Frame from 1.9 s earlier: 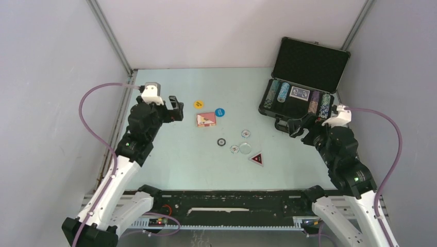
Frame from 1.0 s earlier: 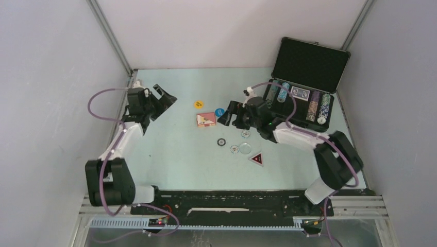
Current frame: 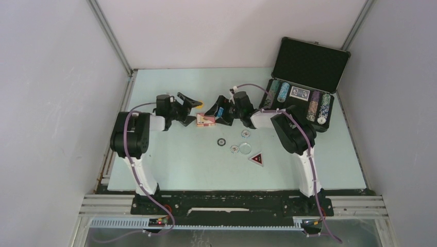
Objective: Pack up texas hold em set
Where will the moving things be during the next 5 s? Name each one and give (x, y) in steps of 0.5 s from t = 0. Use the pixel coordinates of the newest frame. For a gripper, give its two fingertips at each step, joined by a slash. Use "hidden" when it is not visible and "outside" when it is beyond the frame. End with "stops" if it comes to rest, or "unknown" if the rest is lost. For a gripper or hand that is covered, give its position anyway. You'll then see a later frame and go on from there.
red card deck box: (206, 120) (213, 128) (214, 129) (215, 129) (216, 129) (216, 129) (218, 129) (222, 130) (260, 111) (298, 111) (301, 111)
robot's left gripper: (196, 116)/(201, 103) (205, 124)/(209, 110) (182, 93)/(185, 82) (172, 89)/(175, 79) (171, 88)/(173, 78) (170, 87)/(172, 76) (168, 87)/(170, 76) (167, 89)/(168, 78) (177, 88)/(177, 77) (189, 87)/(188, 77) (191, 86)/(188, 77)
robot's right gripper: (205, 115)/(215, 121) (211, 131)/(223, 135) (220, 132)/(235, 129) (212, 132)/(225, 121) (210, 133)/(221, 122) (210, 133)/(219, 122) (211, 132)/(218, 123) (217, 133)/(223, 123) (255, 108)/(263, 97) (293, 110)/(301, 100) (294, 111)/(299, 100)

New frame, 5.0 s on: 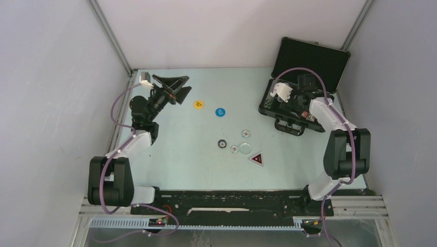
robot's right gripper: (294, 111)/(299, 100) (294, 110)/(298, 99) (293, 112)/(296, 101) (290, 113)/(293, 102) (291, 113)/(294, 102) (289, 112)/(295, 96) (291, 81)/(305, 79) (285, 92)/(294, 98) (282, 94)/(291, 102) (288, 94)/(300, 102) (284, 101)/(296, 109)

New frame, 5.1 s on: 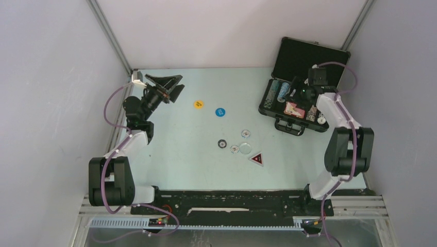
robot's left gripper: (183, 84)/(181, 76) (180, 87)/(183, 78) (176, 87)/(186, 80) (175, 69)/(192, 66) (176, 80)/(193, 79) (174, 80)/(190, 77) (173, 78)/(188, 76) (173, 78)/(188, 75) (173, 78)/(188, 75) (175, 79)/(190, 76) (177, 79)/(191, 76)
robot's right gripper: (282, 98)/(295, 106) (238, 129)/(256, 125) (231, 149)/(249, 145) (241, 151)/(259, 150) (241, 150)/(256, 149) (236, 149)/(252, 147) (236, 150)/(250, 148) (237, 151)/(249, 148) (238, 150)/(249, 147) (257, 124)/(269, 125) (291, 90)/(302, 94)

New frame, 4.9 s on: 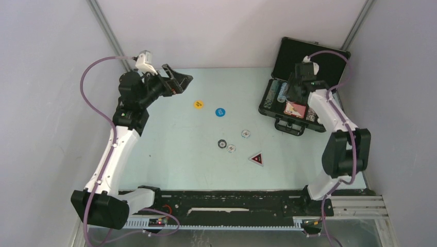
robot's left gripper: (177, 79)/(191, 76) (178, 80)/(192, 77) (179, 80)/(193, 77) (179, 80)/(193, 77) (180, 80)/(194, 78) (184, 81)/(198, 79) stops
robot's right gripper: (286, 95)/(298, 98) (290, 90)/(301, 93) (292, 89)/(302, 92) (290, 89)/(302, 92) (286, 85)/(304, 89) (240, 151)/(259, 145) (243, 162)/(262, 161) (246, 158)/(263, 159) stops

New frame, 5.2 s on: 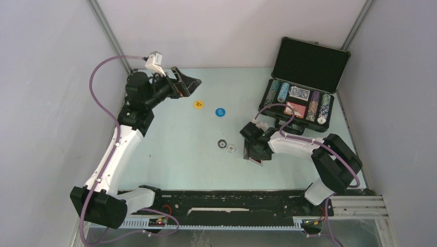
red triangular all-in marker: (257, 159) (257, 156) (274, 133) (293, 109) (305, 95) stops
robot's left gripper: (186, 82)/(200, 80) (186, 82)/(200, 80) (186, 82)/(200, 81) (187, 82)/(201, 81) (188, 82)/(201, 80) (187, 82)/(200, 80) (187, 82)/(200, 80) (187, 81)/(199, 79) (187, 81)/(199, 79) (187, 80)/(200, 78) (175, 80)/(192, 78)
robot's right gripper: (248, 158)/(262, 159) (250, 155)/(263, 155) (275, 125)/(286, 131) (302, 91)/(308, 102) (302, 87)/(306, 98) (305, 88)/(308, 99) (305, 86)/(308, 97) (305, 83)/(309, 98) (299, 84)/(307, 99) (260, 101)/(279, 104) (233, 136)/(250, 132)

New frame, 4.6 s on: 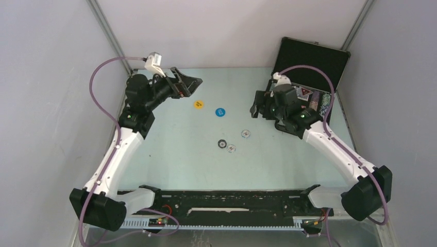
blue blind button: (220, 113) hidden hidden (220, 113) (220, 113) (220, 113) (221, 114) (224, 117) (237, 118) (277, 111) (295, 110)
robot's left gripper: (187, 80)/(201, 79) (174, 82)/(191, 80) (171, 84)/(188, 81) (175, 85)/(191, 82) (175, 85)/(191, 82) (176, 85)/(192, 82) (177, 86)/(192, 83) stops
robot's right gripper: (253, 110)/(271, 110) (230, 140)/(247, 135) (216, 126)/(233, 122) (213, 111)/(229, 109) (216, 111)/(231, 109) (215, 113)/(228, 111) (216, 113)/(225, 111) (218, 114)/(226, 112) (231, 118)/(240, 116) (275, 107)/(285, 108) (297, 108)/(307, 111)

